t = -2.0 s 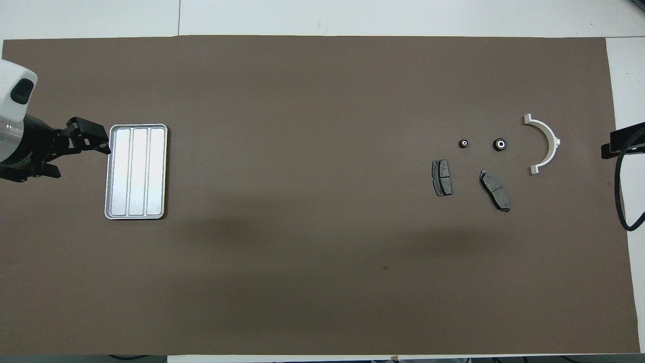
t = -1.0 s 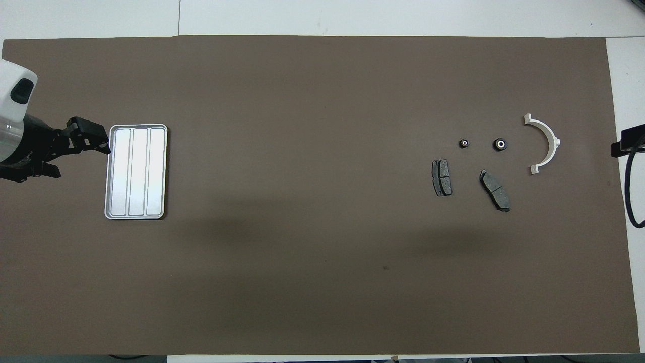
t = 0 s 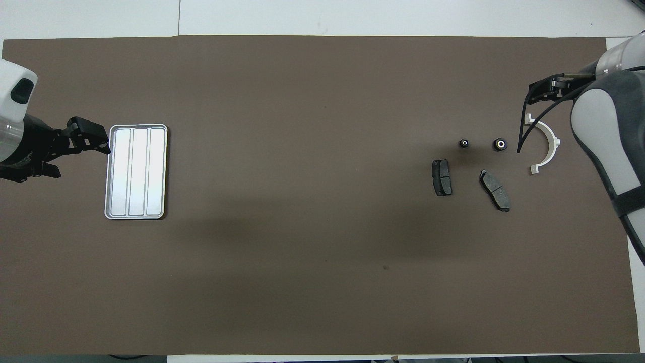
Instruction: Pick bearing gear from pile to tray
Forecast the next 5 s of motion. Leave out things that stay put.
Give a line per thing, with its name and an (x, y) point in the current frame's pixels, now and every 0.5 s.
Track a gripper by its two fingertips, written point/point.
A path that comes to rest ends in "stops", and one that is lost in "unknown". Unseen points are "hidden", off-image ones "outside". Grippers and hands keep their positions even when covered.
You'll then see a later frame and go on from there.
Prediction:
robot's right gripper: (564, 104)/(522, 101) (544, 120)/(506, 117) (528, 125)/(491, 123) (517, 133)/(485, 131) (516, 141)/(484, 140) (515, 144)/(483, 143) (515, 146)/(491, 145) (508, 146)/(495, 146) (504, 137)/(491, 137) (481, 106)/(466, 107) (385, 116)/(369, 121)

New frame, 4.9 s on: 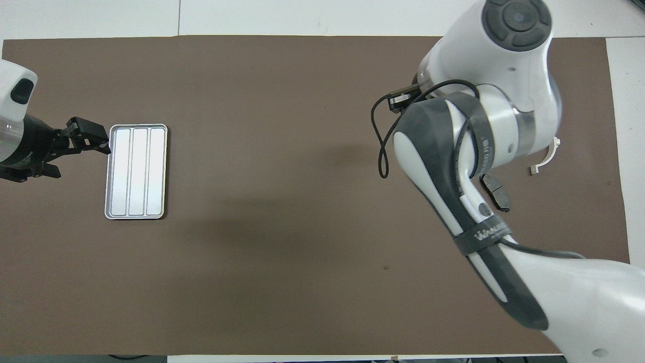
robot's left gripper: (103, 148)/(56, 170) (103, 148)/(56, 170) (103, 148)/(56, 170) (103, 148)/(56, 170) (103, 148)/(56, 170) (105, 148)/(58, 170) (107, 146)/(60, 169) (150, 142)/(107, 165) (237, 142)/(201, 163) (279, 135)/(248, 156) (302, 147)/(271, 166)
robot's right gripper: (414, 106)/(398, 110) (337, 139)/(322, 146) (323, 148)/(309, 154) (305, 161)/(292, 167) (308, 176)/(297, 182) (310, 174)/(294, 182) (313, 170)/(290, 181) (371, 125)/(338, 132) (495, 113)/(463, 111) (501, 123)/(472, 121) (493, 122)/(467, 119)

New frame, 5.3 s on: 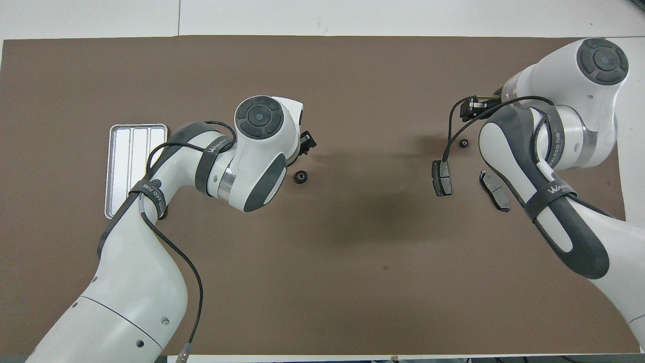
larger black bearing gear: (300, 177) (300, 177) (300, 177) hidden hidden hidden hidden hidden (166, 165) (142, 169) (136, 176)
robot's left gripper: (302, 155)/(272, 172) (305, 158)/(278, 174) (309, 163)/(282, 178) (305, 168)/(288, 177) (306, 171)/(290, 179) (304, 174)/(293, 180) (278, 164)/(267, 171) (209, 154)/(196, 160) (164, 158)/(150, 162) (152, 166)/(138, 170) (136, 172)/(122, 176)
robot's right gripper: (489, 120)/(462, 117) (477, 125)/(455, 123) (475, 130)/(450, 129) (470, 138)/(445, 137) (473, 143)/(448, 143) (472, 144)/(449, 143) (466, 144)/(453, 143) (463, 143)/(454, 143) (441, 127)/(431, 128) (366, 124)/(356, 126) (304, 152)/(294, 156)

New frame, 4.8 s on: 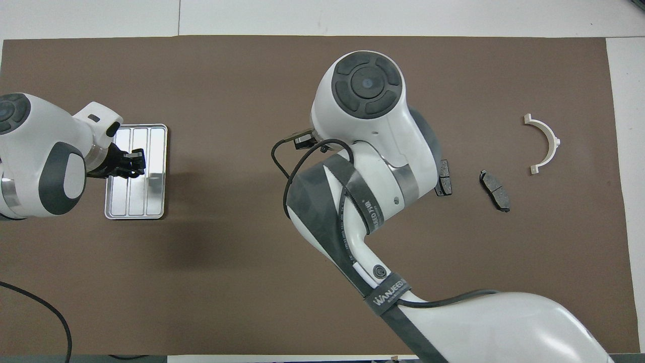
robot's left gripper: (138, 169)/(125, 172) (139, 178)/(126, 181) (143, 179)/(130, 183) (147, 177)/(122, 184) (152, 169)/(130, 176) (173, 158)/(154, 165) (218, 142)/(201, 151) (260, 141)/(244, 151) (294, 152)/(279, 162) stops
robot's right gripper: (329, 139)/(318, 142) (296, 157)/(287, 160) (296, 158)/(287, 161) (298, 161)/(289, 164) (299, 163)/(291, 166) (306, 160)/(283, 169) (319, 142)/(290, 149) (420, 110)/(383, 111) (582, 106)/(534, 100) outside/(620, 123) outside/(627, 130)

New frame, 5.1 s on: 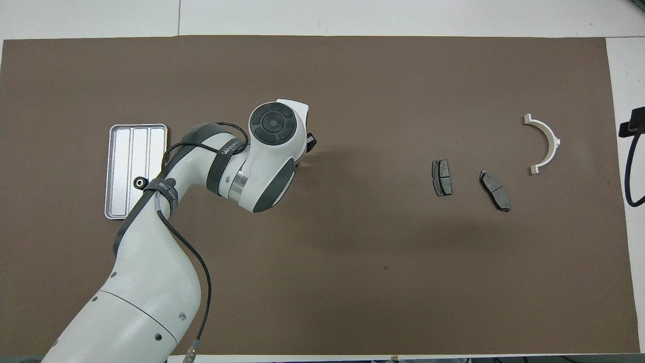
robot's left gripper: (296, 154)/(284, 162) (297, 156)/(285, 164) (295, 158)/(288, 163) (271, 152)/(263, 157) (199, 142)/(190, 146) (146, 138)/(137, 141) (136, 143)/(127, 147) (136, 149)/(128, 153) (138, 149)/(127, 154) (141, 138)/(107, 153) (97, 140)/(55, 160)
robot's right gripper: outside/(623, 130) outside/(589, 128) (643, 143)/(586, 136) (642, 146)/(585, 139) (644, 146)/(588, 138) outside/(591, 142) outside/(591, 145) stops

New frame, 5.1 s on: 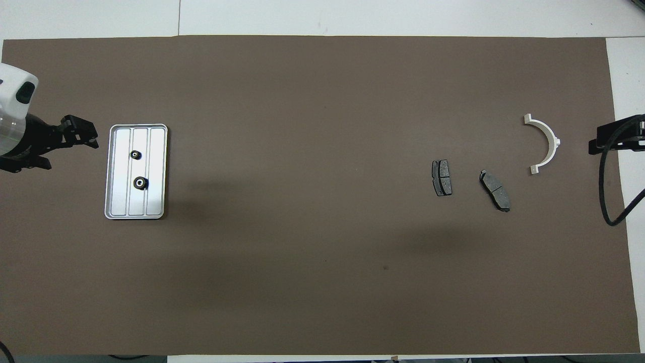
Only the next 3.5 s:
robot's left gripper: (86, 144)/(40, 164) (50, 177)/outside (72, 165)/(21, 176) (78, 162)/(28, 173) (79, 159)/(30, 170) (86, 159)/(37, 170) (87, 155)/(37, 165) (84, 155)/(32, 165)

